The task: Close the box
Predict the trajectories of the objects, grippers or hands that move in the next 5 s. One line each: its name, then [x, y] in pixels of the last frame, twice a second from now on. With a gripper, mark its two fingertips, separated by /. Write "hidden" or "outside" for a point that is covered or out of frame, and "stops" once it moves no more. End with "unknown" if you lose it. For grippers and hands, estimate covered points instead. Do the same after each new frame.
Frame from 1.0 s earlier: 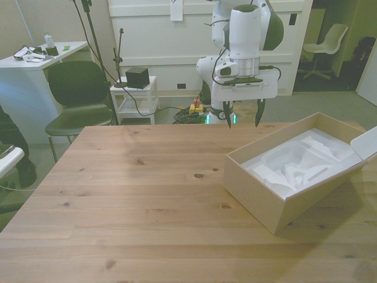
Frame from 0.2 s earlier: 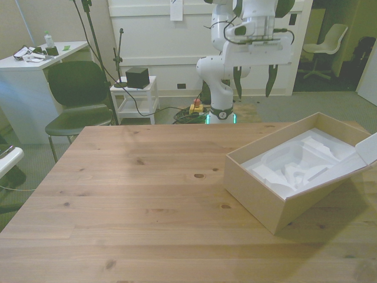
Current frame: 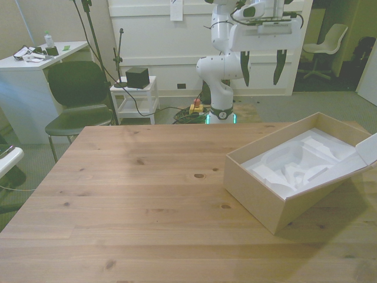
gripper: [254, 82]/[279, 80] [269, 39]/[296, 38] [318, 26]/[344, 29] [357, 18]/outside outside outside outside outside outside outside outside

